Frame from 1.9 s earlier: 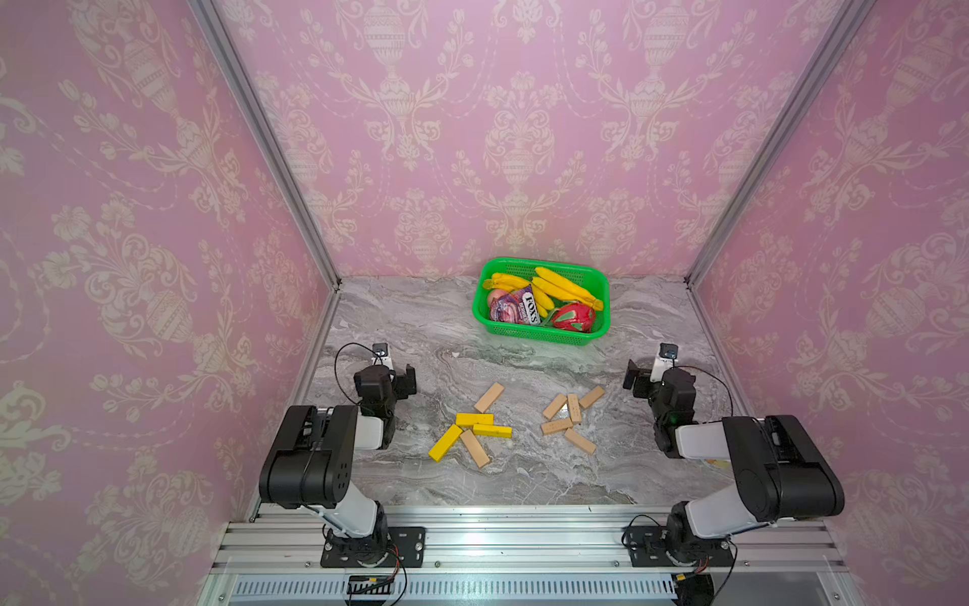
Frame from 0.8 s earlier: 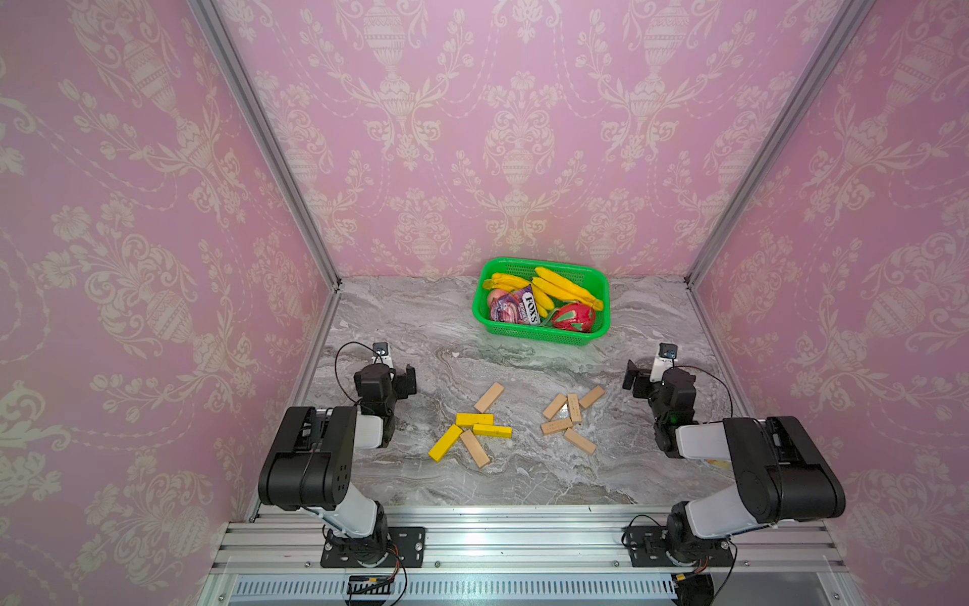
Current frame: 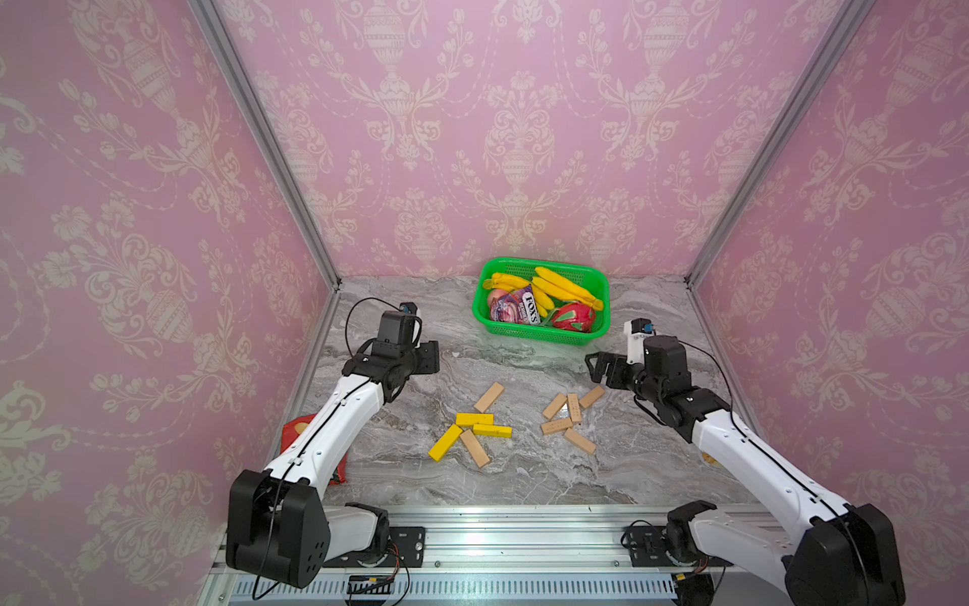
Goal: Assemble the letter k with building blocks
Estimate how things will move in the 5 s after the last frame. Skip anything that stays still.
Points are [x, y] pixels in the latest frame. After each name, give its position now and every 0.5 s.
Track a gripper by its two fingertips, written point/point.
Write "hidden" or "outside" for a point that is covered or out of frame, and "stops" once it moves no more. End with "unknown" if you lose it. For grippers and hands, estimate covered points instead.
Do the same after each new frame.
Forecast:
plain wooden block: [489, 397] [489, 397] [489, 397] [489, 397] [489, 397] [489, 397] [489, 397] [488, 397] [472, 386] [453, 383] [437, 380]
robot's left gripper: [412, 354]/[438, 353] [446, 381]/[469, 385] [471, 395]/[490, 401] [475, 393]/[494, 400] [482, 393]/[500, 399] [482, 394]/[499, 401] [482, 396]/[496, 402] [481, 395]/[491, 400] [467, 385]/[478, 388] [437, 380]/[449, 381] [432, 382]/[444, 382]
robot's right gripper: [586, 357]/[619, 362] [554, 387]/[584, 394] [555, 395]/[584, 402] [538, 402]/[564, 406] [531, 408]/[557, 412] [531, 408]/[557, 412] [531, 409]/[557, 412] [529, 409]/[555, 412] [513, 403]/[539, 405] [492, 396]/[519, 398] [486, 390]/[512, 395]

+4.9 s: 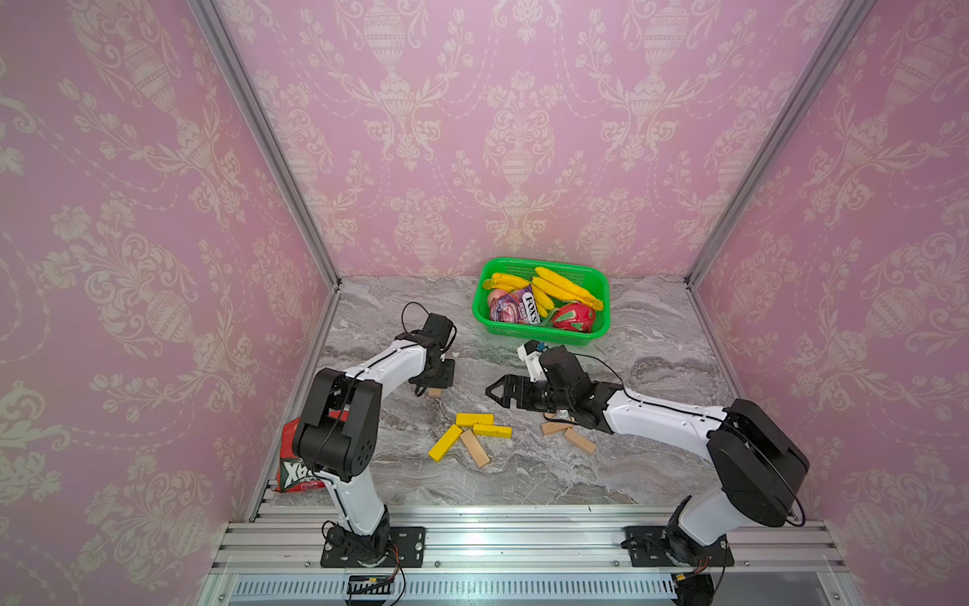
robot's left gripper: [432, 381]/[443, 382] [430, 381]/[442, 381] [428, 380]/[439, 380] [428, 378]/[439, 377] [428, 378]/[439, 377] [424, 379]/[443, 378] [422, 380]/[444, 379] [421, 381]/[443, 379] [417, 388]/[439, 386] [423, 420]/[443, 421] [429, 444]/[449, 446]
robot's right gripper: [486, 391]/[512, 395] [485, 387]/[511, 393] [484, 389]/[510, 395] [484, 389]/[510, 395] [484, 388]/[509, 394] [484, 389]/[510, 395] [482, 390]/[509, 396] [480, 394]/[506, 399] [479, 401]/[507, 404] [486, 422]/[514, 424] [496, 430]/[524, 432]

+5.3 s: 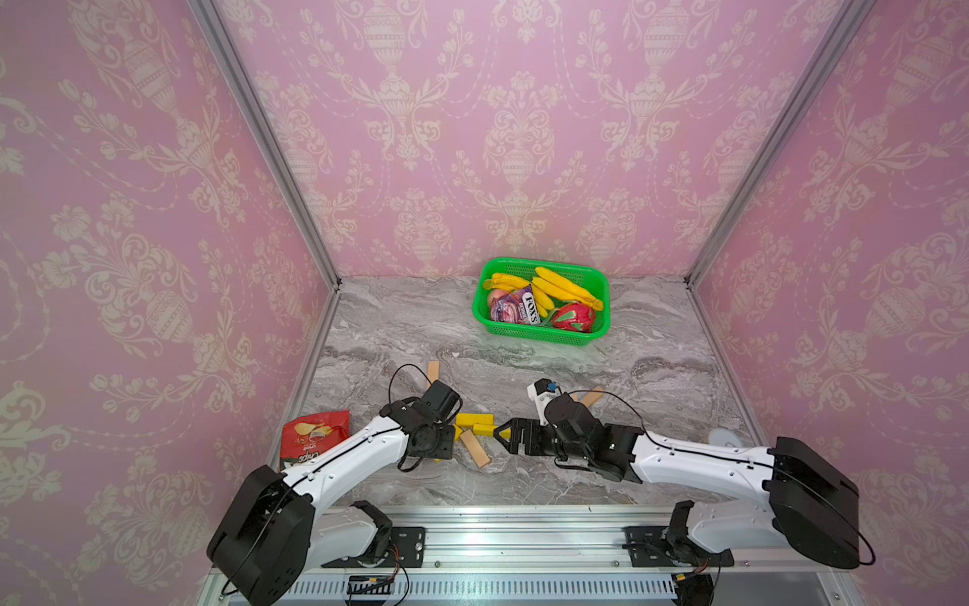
yellow block: [445, 442] [445, 442] [445, 442] [445, 442] [444, 439] hidden hidden [435, 411] stops
robot's left gripper: [428, 445]/[450, 447] [429, 445]/[452, 447] [430, 445]/[452, 447] [434, 446]/[447, 447] [434, 442]/[447, 443] [433, 427]/[446, 428] [433, 413]/[446, 413] [430, 411]/[443, 411] [427, 414]/[439, 413] stops
robot's right gripper: [494, 432]/[524, 435] [494, 432]/[523, 434] [494, 433]/[523, 435] [493, 435]/[523, 438] [491, 434]/[520, 436] [481, 430]/[511, 429] [478, 412]/[506, 415] [474, 391]/[501, 398] [473, 386]/[499, 395] stops

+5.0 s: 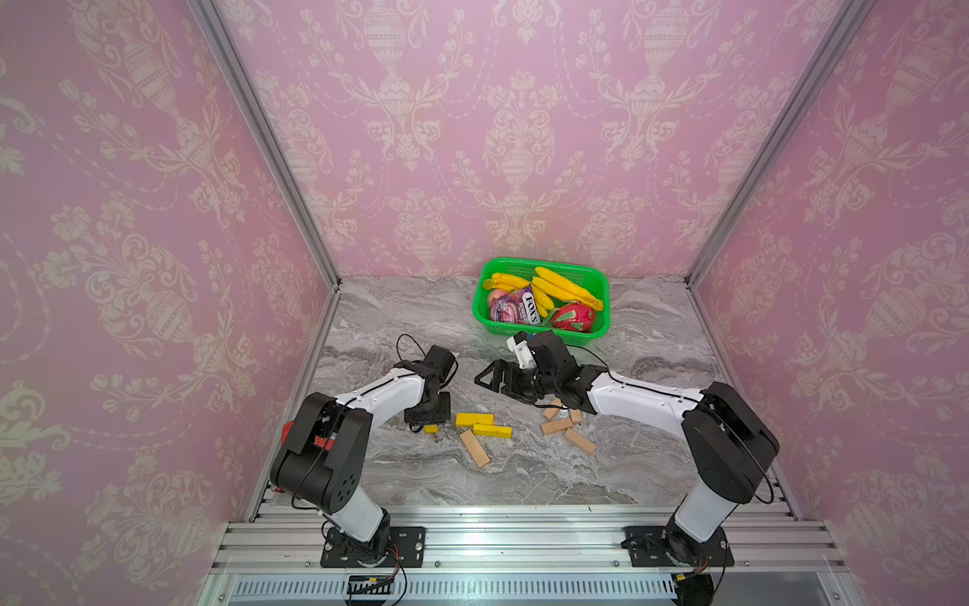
robot's right gripper: [476, 379]/[500, 390] [476, 378]/[500, 389] [476, 378]/[500, 389] [475, 376]/[499, 387] [475, 375]/[498, 386] [475, 375]/[498, 386] [475, 376]/[499, 387] [475, 376]/[499, 388] [477, 381]/[501, 392] [479, 386]/[503, 397] [487, 398]/[511, 407]

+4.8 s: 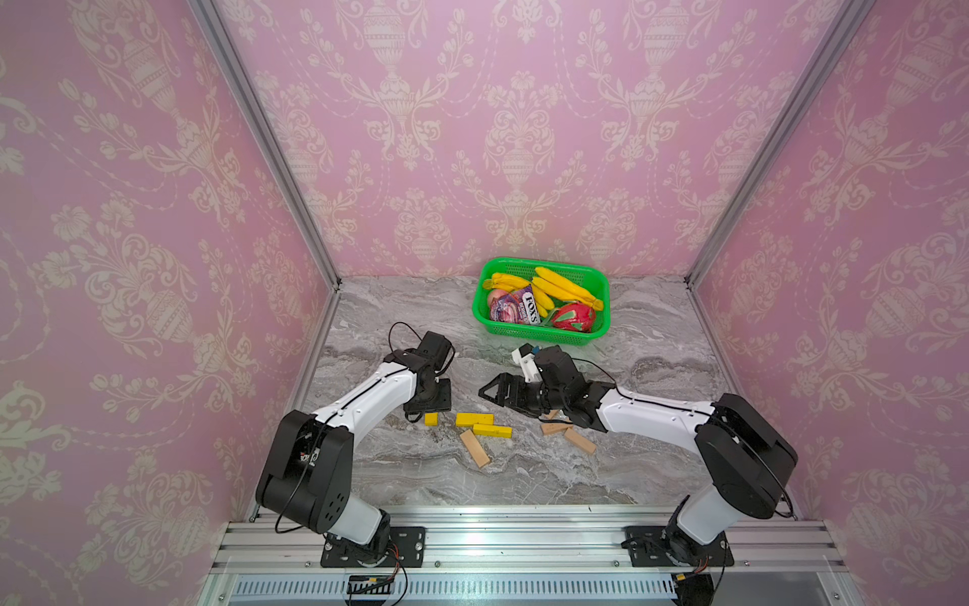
plain wooden block: [475, 447] [475, 447] [475, 447] [475, 447] [475, 447] [475, 447] hidden hidden hidden [433, 447] [432, 447]
robot's left gripper: [426, 408]/[446, 406] [439, 422]/[459, 419] [453, 443]/[474, 439] [461, 448]/[480, 439] [461, 454]/[479, 445] [462, 455]/[479, 447] [455, 460]/[466, 455] [437, 450]/[450, 448] [430, 451]/[443, 451] stops
robot's right gripper: [480, 392]/[504, 402] [496, 404]/[519, 412] [507, 421]/[530, 428] [511, 426]/[534, 431] [513, 427]/[535, 432] [515, 430]/[537, 435] [515, 432]/[537, 437] [512, 420]/[534, 428] [496, 410]/[517, 423] [491, 395]/[510, 410] [487, 390]/[504, 406]

